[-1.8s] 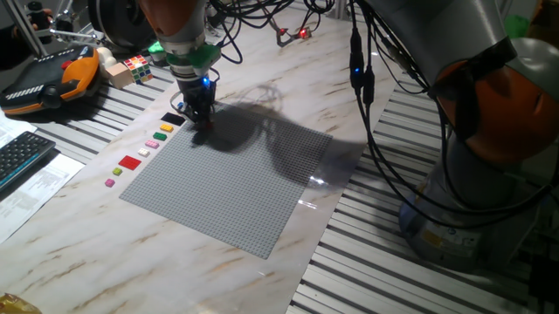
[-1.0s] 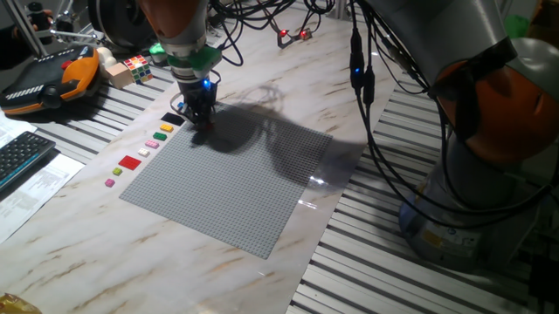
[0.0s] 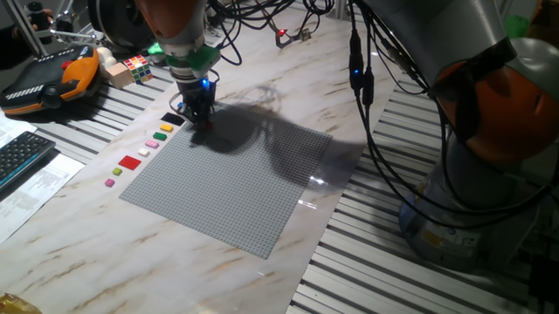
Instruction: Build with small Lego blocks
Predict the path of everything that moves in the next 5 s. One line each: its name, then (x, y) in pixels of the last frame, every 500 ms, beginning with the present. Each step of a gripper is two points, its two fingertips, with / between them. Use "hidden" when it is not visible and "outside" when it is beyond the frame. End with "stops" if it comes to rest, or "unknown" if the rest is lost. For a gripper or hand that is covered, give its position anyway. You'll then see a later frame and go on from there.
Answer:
red lego brick: (204, 126) (204, 126) (204, 126) (204, 125) (202, 121) (199, 115) (197, 123) (194, 131) (193, 135) stops
gripper: (202, 127)/(206, 123) (203, 127)/(207, 123) (204, 127)/(207, 124) (204, 128)/(207, 124) (200, 120)/(204, 117) (199, 117)/(202, 114) (199, 117)/(202, 114) (193, 137)/(196, 133) stops

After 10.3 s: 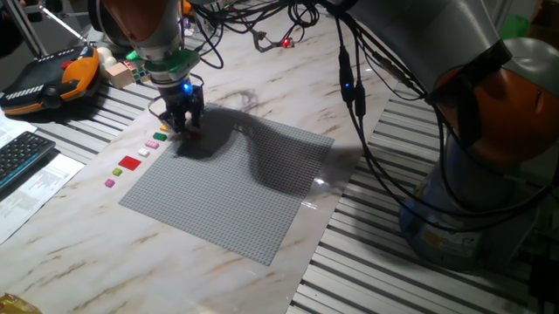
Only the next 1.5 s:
gripper: (187, 137)/(197, 127) (197, 117)/(199, 115) (209, 98)/(209, 98) (211, 93)/(211, 93)

